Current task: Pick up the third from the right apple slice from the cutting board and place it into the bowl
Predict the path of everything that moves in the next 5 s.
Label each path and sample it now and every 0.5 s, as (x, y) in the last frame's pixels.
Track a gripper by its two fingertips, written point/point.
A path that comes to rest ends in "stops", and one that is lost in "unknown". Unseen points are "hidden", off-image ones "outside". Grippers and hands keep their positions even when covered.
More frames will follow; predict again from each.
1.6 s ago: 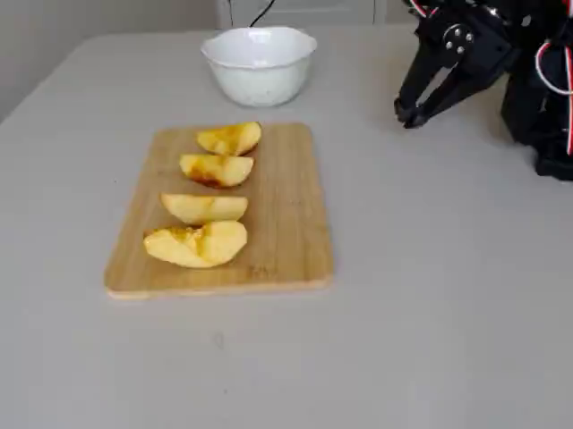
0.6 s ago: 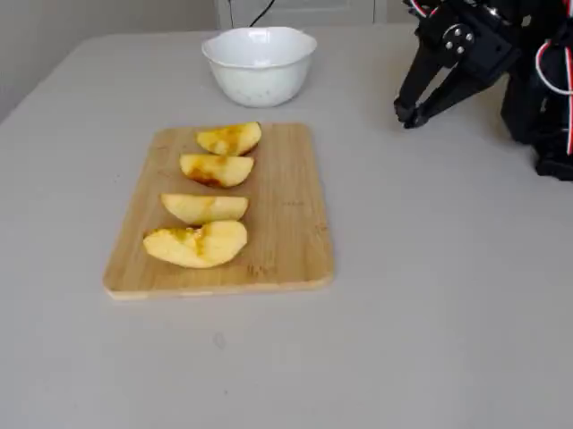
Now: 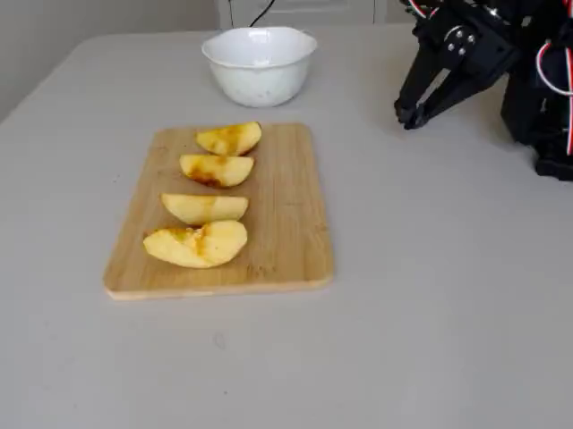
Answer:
pale yellow apple slice: (204, 208) (204, 208) (204, 208) (204, 208) (206, 208) (207, 208) (221, 203) (227, 147) (230, 79) (232, 25) hidden
black robot gripper: (408, 127)/(401, 120) (337, 134)/(349, 122) (265, 142)/(296, 125) (193, 149)/(244, 128) (188, 183)/(236, 159) (184, 217)/(229, 190) (200, 214)/(229, 193) (211, 149)/(237, 140) (220, 70)/(246, 75) (227, 7)/(253, 22) outside

